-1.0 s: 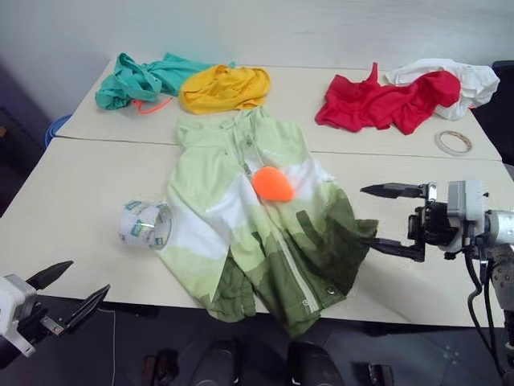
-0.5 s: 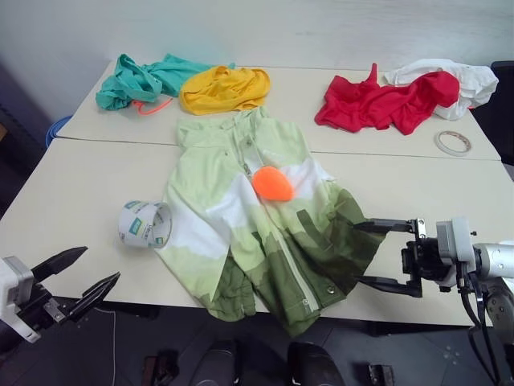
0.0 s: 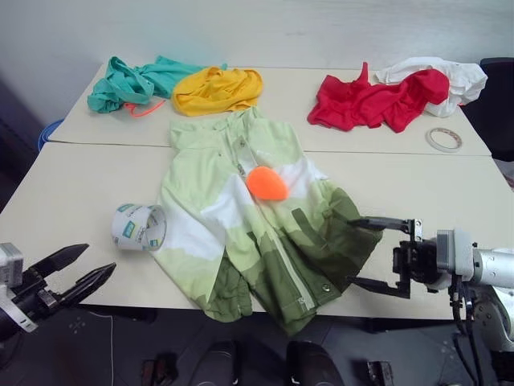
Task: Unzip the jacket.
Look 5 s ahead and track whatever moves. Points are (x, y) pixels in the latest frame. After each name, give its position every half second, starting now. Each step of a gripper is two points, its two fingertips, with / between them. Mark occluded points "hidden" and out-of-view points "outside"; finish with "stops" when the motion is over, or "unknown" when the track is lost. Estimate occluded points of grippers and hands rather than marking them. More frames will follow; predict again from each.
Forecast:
wide clear tape roll: (139, 228) (143, 225) (89, 223) (27, 218) (34, 219) (39, 216) (39, 216) (41, 216) (37, 216) (40, 216) (44, 213)
green and white jacket: (252, 219) (255, 219) (253, 219) (255, 219) (247, 219) (251, 217) (260, 212) (273, 205) stops
orange plush carrot zipper charm: (267, 183) (271, 183) (268, 183) (270, 183) (261, 183) (264, 182) (277, 171) (294, 157) (296, 157) (297, 157) (301, 158)
left gripper: (89, 244)/(116, 263) (149, 211)/(145, 219) (108, 215)/(107, 221) (48, 219)/(54, 223) (15, 187)/(51, 209) (167, 236)/(172, 277) (222, 244)/(225, 267) (271, 246)/(275, 249) (168, 212)/(181, 238) (168, 181)/(188, 195) (207, 185)/(210, 187)
right gripper: (346, 222)/(345, 278) (304, 198)/(300, 259) (298, 198)/(293, 255) (290, 196)/(284, 251) (340, 166)/(323, 207) (354, 228)/(333, 251) (371, 196)/(360, 209) (397, 153)/(395, 158) (439, 134)/(416, 157) (364, 187)/(353, 224) (353, 195)/(338, 234)

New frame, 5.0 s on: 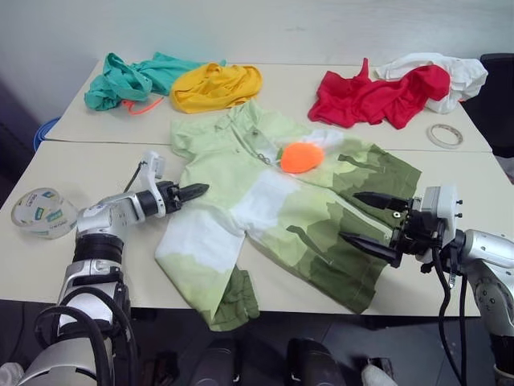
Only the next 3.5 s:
wide clear tape roll: (44, 213) (40, 217) (39, 217) (34, 221) (26, 227) (28, 226) (31, 225) (34, 225)
green and white jacket: (276, 205) (272, 220) (270, 238) (267, 241) (265, 241) (268, 240) (270, 238) (273, 236)
orange plush carrot zipper charm: (301, 158) (288, 172) (276, 191) (270, 193) (264, 189) (301, 188) (375, 196) (449, 204)
left gripper: (207, 185)/(210, 187) (187, 227)/(195, 232) (161, 267)/(175, 275) (154, 246)/(170, 264) (183, 209)/(194, 235) (196, 193)/(208, 220) (191, 192)/(207, 216) (186, 191)/(206, 212)
right gripper: (353, 195)/(338, 234) (340, 195)/(328, 234) (322, 193)/(314, 233) (299, 188)/(294, 220) (275, 182)/(271, 202) (307, 183)/(302, 194) (384, 192)/(376, 202) (460, 200)/(449, 210)

